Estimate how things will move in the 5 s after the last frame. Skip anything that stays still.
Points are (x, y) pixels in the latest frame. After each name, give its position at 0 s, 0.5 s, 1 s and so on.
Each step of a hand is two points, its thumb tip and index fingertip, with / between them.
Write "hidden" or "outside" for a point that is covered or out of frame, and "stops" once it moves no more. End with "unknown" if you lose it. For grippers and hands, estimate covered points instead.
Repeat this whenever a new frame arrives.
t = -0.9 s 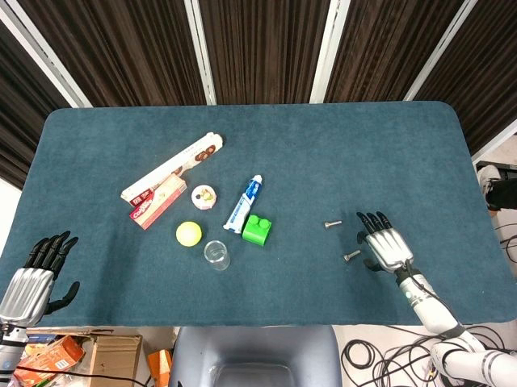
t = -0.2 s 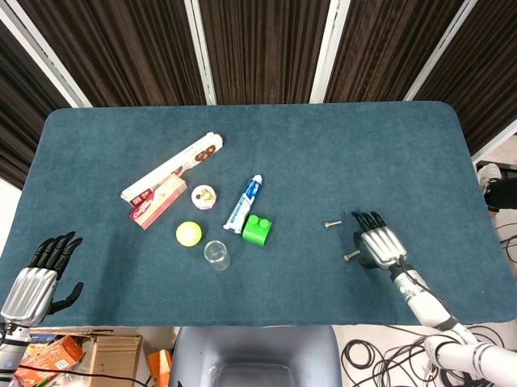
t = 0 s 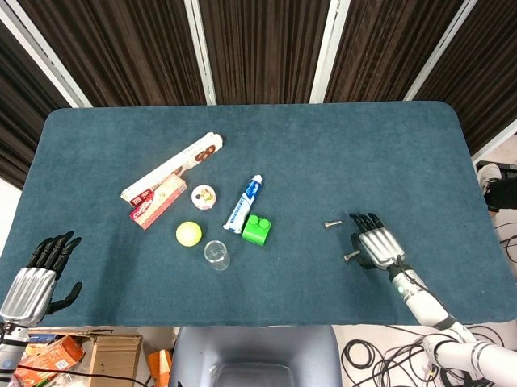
right robot hand: (357, 257)/(355, 248) (358, 256)/(356, 248) (355, 255)/(353, 247) (348, 257)/(346, 248) (348, 254)/(342, 241) (349, 232)/(344, 218) (346, 226)/(342, 214) (341, 227)/(339, 219) (340, 228)/(338, 221) (337, 228)/(336, 220) (333, 226)/(332, 219)

